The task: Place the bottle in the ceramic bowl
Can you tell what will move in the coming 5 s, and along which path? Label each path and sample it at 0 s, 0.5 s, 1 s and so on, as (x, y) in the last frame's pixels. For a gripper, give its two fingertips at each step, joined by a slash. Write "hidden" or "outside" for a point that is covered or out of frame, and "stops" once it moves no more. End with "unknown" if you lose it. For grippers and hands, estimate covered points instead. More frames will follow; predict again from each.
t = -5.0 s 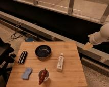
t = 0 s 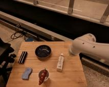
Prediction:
robot's right gripper: (66, 61)/(71, 49) (64, 61)/(68, 48) (61, 61)/(65, 49) (60, 61)/(63, 49) (59, 62)/(63, 50) (59, 62)/(62, 50) (58, 63)/(62, 51) (59, 61)/(65, 52) (59, 61)/(67, 55) (58, 62)/(66, 55) (58, 63)/(66, 56)

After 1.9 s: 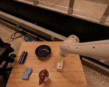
small plastic bottle with white label: (60, 63) (60, 63) (60, 63) (60, 63) (60, 63) (60, 63) (60, 63) (59, 62) (58, 61) (56, 59) (54, 58)
robot's right gripper: (60, 62)/(63, 50) (59, 62)/(62, 50) (59, 63)/(62, 51) (59, 62)/(64, 52) (59, 61)/(68, 55) (59, 62)/(67, 55) (58, 62)/(66, 56) (58, 63)/(66, 56) (57, 64)/(64, 57) (57, 66)/(64, 59) (57, 66)/(63, 59)

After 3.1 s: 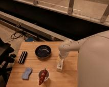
small plastic bottle with white label: (60, 63) (59, 62) (57, 60) (56, 59) (54, 58) (52, 57) (51, 56) (49, 55) (48, 54) (46, 53) (45, 52)
dark ceramic bowl: (43, 52) (43, 52) (43, 51) (42, 51) (42, 51) (42, 51) (42, 51) (42, 51) stops
robot's right gripper: (58, 63)/(66, 56) (58, 63)/(66, 56) (57, 65)/(64, 58) (57, 66)/(64, 59) (58, 65)/(63, 60) (59, 62)/(61, 60) (57, 58)/(58, 56) (55, 56)/(57, 53) (50, 54)/(51, 52) (46, 54)/(47, 52) (44, 53)/(45, 51)

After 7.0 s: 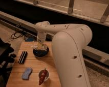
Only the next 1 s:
robot's right gripper: (39, 49)/(41, 46) (39, 49)/(41, 45) (38, 51)/(42, 43)

